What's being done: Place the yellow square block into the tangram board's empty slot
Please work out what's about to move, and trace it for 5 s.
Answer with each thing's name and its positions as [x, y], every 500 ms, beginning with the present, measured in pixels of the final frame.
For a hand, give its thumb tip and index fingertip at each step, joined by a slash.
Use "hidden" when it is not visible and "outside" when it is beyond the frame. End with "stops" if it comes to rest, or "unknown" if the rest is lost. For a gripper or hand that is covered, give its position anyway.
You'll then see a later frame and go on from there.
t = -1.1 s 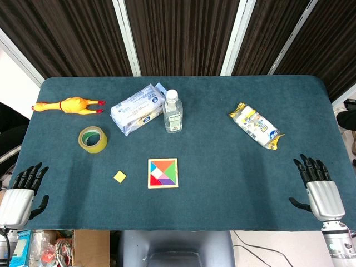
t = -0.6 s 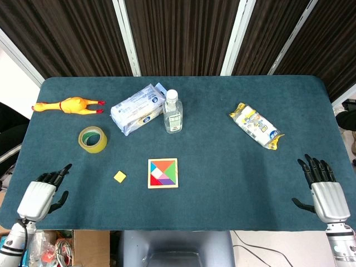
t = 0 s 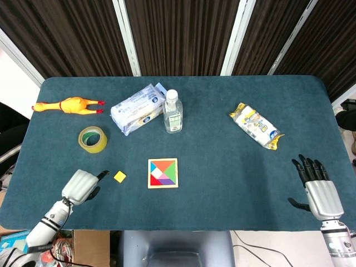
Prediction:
yellow square block: [120, 177] [120, 177] [120, 177] [120, 177] [119, 177] [121, 178] [124, 178] [141, 176] [155, 173] stops
left robot hand: [99, 187]/[108, 172] [109, 186]/[120, 168] [114, 187]/[124, 171] [116, 185]/[125, 172] [116, 184]/[124, 172] [118, 184]/[125, 172] [121, 184]/[128, 172] [139, 181]/[146, 168] [152, 178]/[161, 165] [155, 177]/[165, 164] [154, 177]/[164, 164]
right robot hand: [289, 199]/[293, 160] [287, 200]/[290, 161] [286, 201]/[288, 162] [285, 202]/[287, 163] [285, 202]/[286, 164] [284, 203]/[285, 164] [283, 203]/[284, 164] [284, 204]/[286, 164] [286, 203]/[289, 163] stops

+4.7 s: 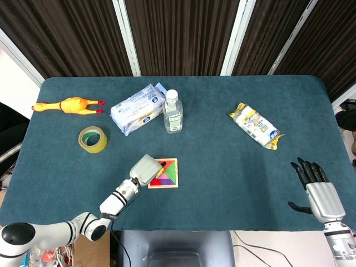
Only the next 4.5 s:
left robot hand: [155, 177]/[165, 164] [154, 177]/[164, 164] [152, 177]/[162, 164] [152, 178]/[162, 165] [152, 179]/[163, 167] [152, 180]/[163, 168] [152, 180]/[163, 168] [151, 180]/[163, 167] [147, 181]/[162, 164] [90, 189]/[98, 166]
right robot hand: [289, 202]/[291, 162] [288, 203]/[290, 163] [288, 203]/[290, 163] [287, 202]/[290, 162] [287, 202]/[289, 162] [287, 202]/[289, 163] [287, 203]/[289, 163] [286, 203]/[288, 163] [285, 204]/[286, 165] [281, 206]/[280, 167]

